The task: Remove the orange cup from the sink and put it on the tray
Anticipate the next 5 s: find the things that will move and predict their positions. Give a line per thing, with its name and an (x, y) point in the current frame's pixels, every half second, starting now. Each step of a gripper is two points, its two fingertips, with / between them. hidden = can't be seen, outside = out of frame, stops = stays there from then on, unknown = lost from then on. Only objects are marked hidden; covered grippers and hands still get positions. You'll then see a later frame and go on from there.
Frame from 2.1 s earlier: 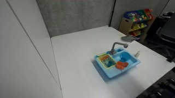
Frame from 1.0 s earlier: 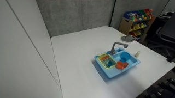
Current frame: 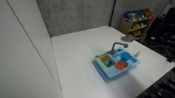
gripper: (163, 42)/(152, 44) (162, 43)/(151, 44) (153, 45)/(143, 47) (143, 50)/(133, 52) (134, 52)/(125, 54) (129, 55)/(120, 56) (127, 56)/(118, 58) (127, 58)/(118, 59) (126, 61)/(117, 63) (122, 62)/(114, 64) (119, 63)/(111, 65)

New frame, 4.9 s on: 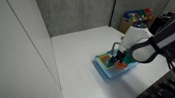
large orange cup: (120, 65) (119, 64) (117, 64) (118, 61) (121, 60) (126, 59) (130, 56) (131, 53) (133, 51) (134, 49) (136, 49)
gripper: (120, 62)/(112, 65) (117, 64)/(111, 66) (115, 63)/(113, 64) (115, 60)/(114, 61) (118, 59)/(117, 59) (124, 58)/(123, 58) (128, 55)/(127, 55) (130, 51)/(129, 51) (129, 50)/(128, 50) (130, 49)/(130, 49) (133, 47)/(133, 47)

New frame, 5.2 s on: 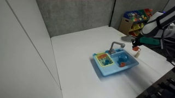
large orange cup: (136, 49) (136, 49) (135, 49) (134, 49) (134, 50) (137, 52) (141, 55) (141, 58) (141, 59) stops
gripper: (133, 48)/(133, 48) (134, 48)/(133, 48) (132, 48)/(132, 48) (132, 49)/(131, 49) (131, 49)/(131, 49) (134, 51)/(134, 51) (138, 55)/(138, 55) (139, 58)/(139, 58) (140, 58)/(138, 59) (143, 55)/(137, 56) (143, 53)/(136, 54)

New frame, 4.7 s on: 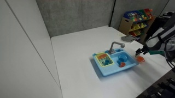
gripper: (143, 54)/(136, 55) (144, 53)/(136, 54) (146, 53)/(138, 53) (148, 50)/(141, 52) (149, 49)/(142, 52) (149, 49)/(142, 52) (149, 51)/(143, 54) (153, 51)/(147, 55) (157, 49)/(152, 53) (162, 45)/(157, 49) (169, 39)/(163, 42)

